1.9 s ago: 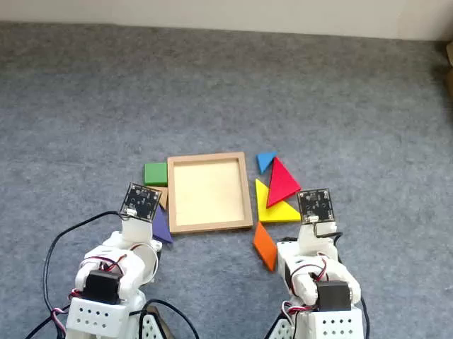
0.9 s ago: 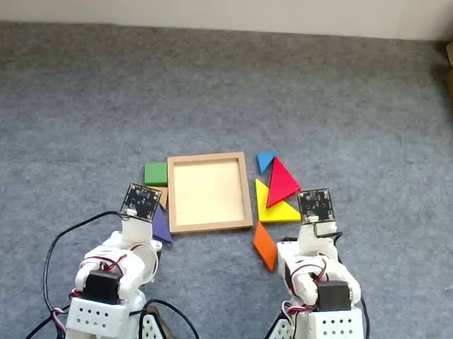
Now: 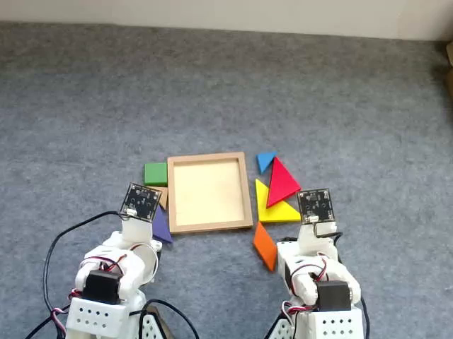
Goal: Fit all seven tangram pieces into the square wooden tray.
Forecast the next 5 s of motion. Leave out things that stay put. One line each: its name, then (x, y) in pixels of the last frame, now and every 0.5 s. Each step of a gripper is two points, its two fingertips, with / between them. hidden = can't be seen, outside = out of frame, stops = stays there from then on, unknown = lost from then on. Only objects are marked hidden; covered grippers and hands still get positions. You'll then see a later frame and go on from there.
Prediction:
red large triangle: (281, 184) (281, 184) (281, 184) (281, 184) (281, 184) (282, 185) (282, 186) (281, 183) (276, 166) (228, 178) (212, 186)
right gripper: (303, 253)/(310, 252) (299, 210)/(326, 226) (284, 195)/(316, 203) (267, 179)/(300, 185) (264, 180)/(293, 183) (264, 183)/(291, 186) (270, 184)/(290, 186) (271, 181)/(291, 183) (267, 164)/(287, 165) (219, 177)/(238, 175) (205, 184)/(224, 180)

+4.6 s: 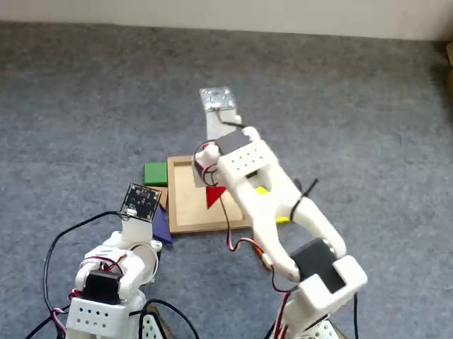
red large triangle: (216, 182) (211, 187) (206, 191) (201, 196) (191, 197) (186, 197) (188, 196) (188, 195) (180, 194) stops
right gripper: (207, 181)/(226, 178) (204, 184)/(223, 181) (201, 188)/(220, 184) (199, 191)/(217, 186) (189, 193)/(207, 186) (189, 195)/(208, 188) (206, 197)/(224, 191) (216, 198)/(233, 194) (207, 194)/(225, 188) (233, 182)/(252, 178) (251, 206)/(273, 200)

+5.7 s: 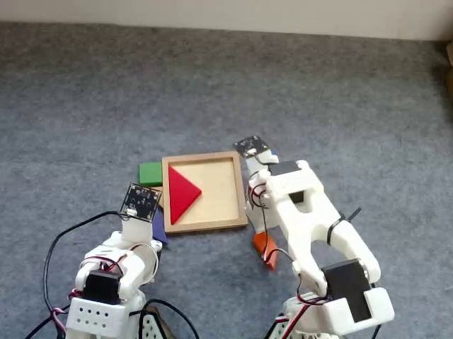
yellow large triangle: hidden hidden hidden (271, 207) (271, 205) (273, 202) hidden hidden hidden hidden (203, 169)
right gripper: (258, 222)/(282, 212) (256, 222)/(281, 208) (255, 222)/(280, 204) (255, 221)/(279, 201) (258, 215)/(278, 200) (261, 207)/(279, 195) (254, 197)/(270, 183) (228, 193)/(236, 174) (212, 182)/(214, 162) (208, 179)/(214, 160) (206, 182)/(217, 164)

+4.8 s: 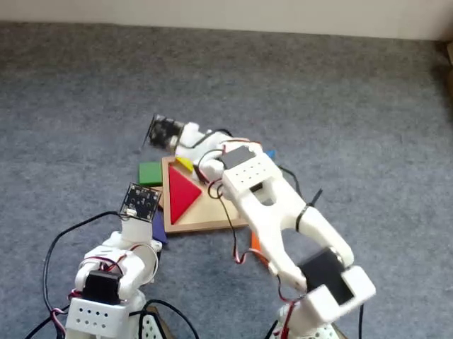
green square: (151, 174) (151, 174) (151, 174) (151, 174) (151, 174) (151, 174) (151, 174) (148, 174) (139, 175) hidden hidden
left gripper: (136, 253)/(142, 254) (136, 253)/(142, 254) (139, 254)/(145, 255) (134, 251)/(141, 253) (116, 240)/(123, 241) (114, 219)/(131, 221) (123, 186)/(157, 188) (128, 174)/(159, 176) (129, 175)/(156, 180) (141, 180)/(166, 186) (154, 184)/(176, 191)
right gripper: (205, 181)/(215, 162) (206, 183)/(219, 166) (232, 175)/(248, 158) (273, 202)/(292, 189) (292, 229)/(312, 220) (296, 245)/(315, 239) (295, 250)/(315, 244) stops

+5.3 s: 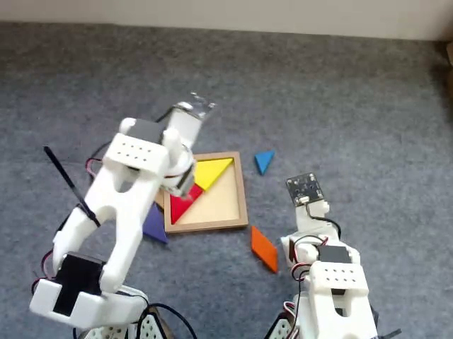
left gripper: (162, 186)/(182, 195) (151, 187)/(171, 194) (140, 188)/(160, 194) (137, 191)/(157, 197) (130, 190)/(154, 195) (129, 182)/(157, 187) (129, 176)/(159, 180) (131, 175)/(159, 180) (131, 172)/(154, 177) (129, 178)/(157, 182) (132, 180)/(158, 183)

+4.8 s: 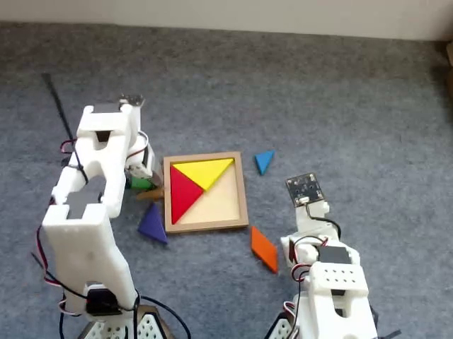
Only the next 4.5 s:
green square: (142, 179) (148, 173) (155, 169) (163, 171) (166, 169) hidden hidden (209, 206) stops
left gripper: (128, 182)/(159, 185) (138, 177)/(158, 180) (148, 173)/(159, 177) (157, 174)/(168, 178) (165, 175)/(176, 180) (190, 191)/(201, 196) (209, 206)/(222, 212) (198, 197)/(218, 205) (180, 183)/(203, 192) (148, 181)/(171, 193)

